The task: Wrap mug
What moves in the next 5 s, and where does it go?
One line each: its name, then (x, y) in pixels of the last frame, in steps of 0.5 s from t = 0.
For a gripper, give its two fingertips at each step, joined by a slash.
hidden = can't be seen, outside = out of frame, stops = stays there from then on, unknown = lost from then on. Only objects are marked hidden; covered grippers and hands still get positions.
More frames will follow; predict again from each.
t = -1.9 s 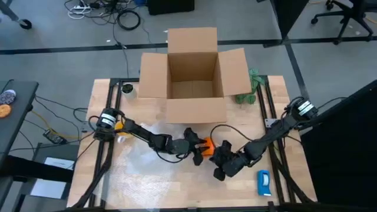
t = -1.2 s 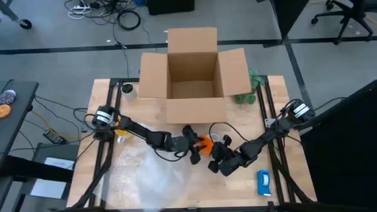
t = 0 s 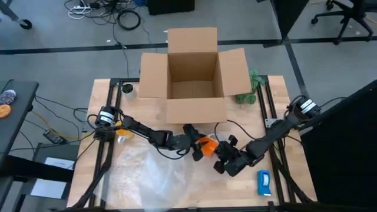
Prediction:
right gripper: (214, 153)/(220, 143) (220, 153)/(225, 142) (215, 156)/(222, 146) (210, 158)/(220, 150) (221, 163)/(229, 155) (213, 154)/(222, 149) (211, 155)/(220, 145) (212, 155)/(220, 146) (213, 154)/(220, 147) (217, 155)/(223, 148) (221, 157)/(226, 149)

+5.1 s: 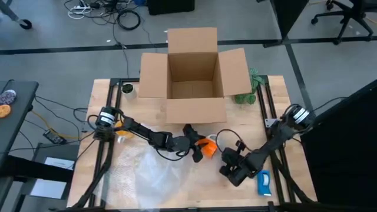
right gripper: (222, 157)/(226, 149) (222, 156)/(226, 148) (221, 155)/(225, 147) (218, 154)/(222, 146) (211, 153)/(216, 145) (212, 155)/(217, 147) (223, 159)/(227, 151) (214, 156)/(220, 148) (210, 156)/(216, 147) (214, 160)/(220, 152) (219, 164)/(224, 157)

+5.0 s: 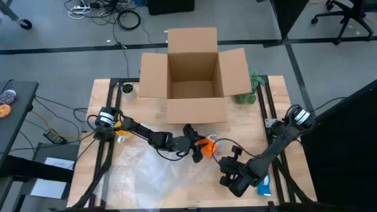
orange mug: (208, 147) (208, 147) (207, 147) (208, 148) (208, 148) (209, 147) (210, 147) (210, 145) (209, 141) (211, 143) (217, 138)
clear bubble wrap: (161, 167) (160, 167) (160, 167) (159, 166) (158, 165) (156, 164) (154, 163) (154, 163) (158, 165) (161, 161) (162, 161)
right gripper: (219, 164)/(224, 157) (214, 161)/(219, 153) (212, 159)/(217, 151) (217, 161)/(222, 154) (209, 158)/(217, 151) (208, 157)/(215, 153) (208, 157)/(214, 155) (209, 155)/(215, 152) (209, 151)/(216, 144) (214, 151)/(221, 150) (218, 150)/(224, 149)

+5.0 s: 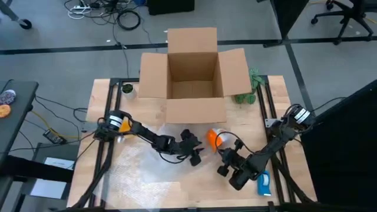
orange mug: (217, 138) (220, 137) (221, 136) (222, 136) stops
left gripper: (202, 143)/(204, 148) (203, 143)/(205, 148) (198, 145)/(200, 151) (194, 147)/(194, 153) (190, 150)/(189, 155) (174, 157)/(173, 162) (157, 164)/(157, 169) (141, 171)/(141, 176) (132, 165)/(136, 170) (137, 157)/(140, 163) (168, 138)/(167, 143)
right gripper: (218, 150)/(224, 149) (225, 154)/(231, 150) (226, 154)/(232, 151) (227, 155)/(232, 151) (227, 155)/(233, 151) (228, 157)/(234, 153) (229, 159)/(235, 154) (230, 160)/(236, 155) stops

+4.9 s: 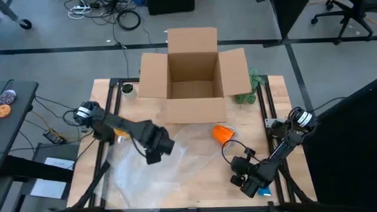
clear bubble wrap: (155, 163) (155, 163) (155, 164) (152, 166) (150, 168) (151, 168) (150, 169) (149, 169) (147, 170) (144, 170) (142, 171)
left gripper: (167, 141)/(166, 146) (171, 127)/(169, 131) (166, 133)/(164, 138) (156, 150)/(153, 154) (131, 186)/(129, 190) (112, 202)/(111, 205) (103, 201)/(102, 206) (97, 198)/(96, 205) (104, 193)/(104, 201) (143, 174)/(149, 183) (152, 160)/(159, 167)
right gripper: (230, 163)/(236, 157) (230, 163)/(236, 157) (230, 163)/(236, 157) (230, 163)/(236, 157) (230, 163)/(236, 157) (233, 165)/(237, 158) (235, 168)/(239, 161) (236, 170)/(240, 163) (236, 173)/(240, 166) (222, 170)/(228, 166) (203, 164)/(211, 160)

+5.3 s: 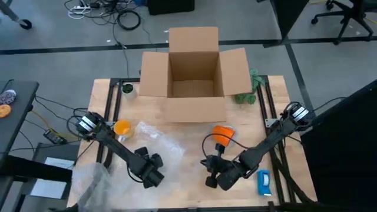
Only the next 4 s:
left gripper: (154, 157)/(160, 164) (166, 152)/(170, 160) (179, 147)/(182, 155) (194, 138)/(197, 146) (210, 129)/(213, 136) (219, 125)/(222, 133) (218, 130)/(220, 138) (225, 130)/(227, 138) (226, 135)/(228, 143)
right gripper: (200, 162)/(208, 157) (209, 159)/(216, 153) (218, 156)/(224, 149) (224, 150)/(231, 142) (230, 143)/(237, 135) (233, 141)/(238, 132) (229, 144)/(233, 134) (228, 145)/(232, 136) (236, 145)/(241, 136)

